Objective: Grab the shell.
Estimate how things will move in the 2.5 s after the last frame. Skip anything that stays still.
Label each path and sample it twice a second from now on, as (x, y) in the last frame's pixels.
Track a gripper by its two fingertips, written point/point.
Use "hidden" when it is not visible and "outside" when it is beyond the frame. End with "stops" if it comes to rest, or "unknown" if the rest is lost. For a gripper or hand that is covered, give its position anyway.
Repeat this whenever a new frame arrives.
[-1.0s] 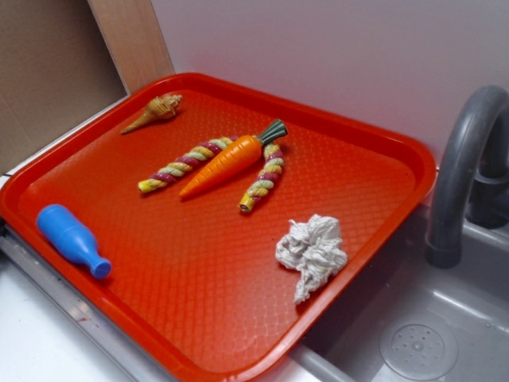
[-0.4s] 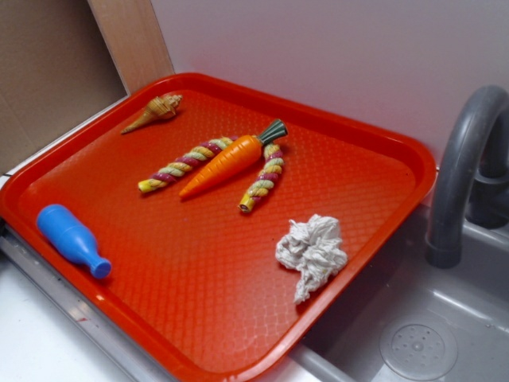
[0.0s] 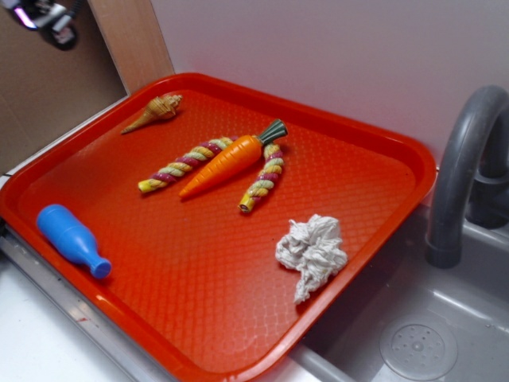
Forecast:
tan spiral seashell: (157, 111) (157, 111) (157, 111) (153, 111) (122, 85) (82, 37)
robot's right gripper: (33, 18)/(61, 33) (122, 63)/(145, 80) (157, 99)/(174, 119) (163, 105)/(177, 122) (135, 72)/(150, 91) (75, 5)/(90, 24)

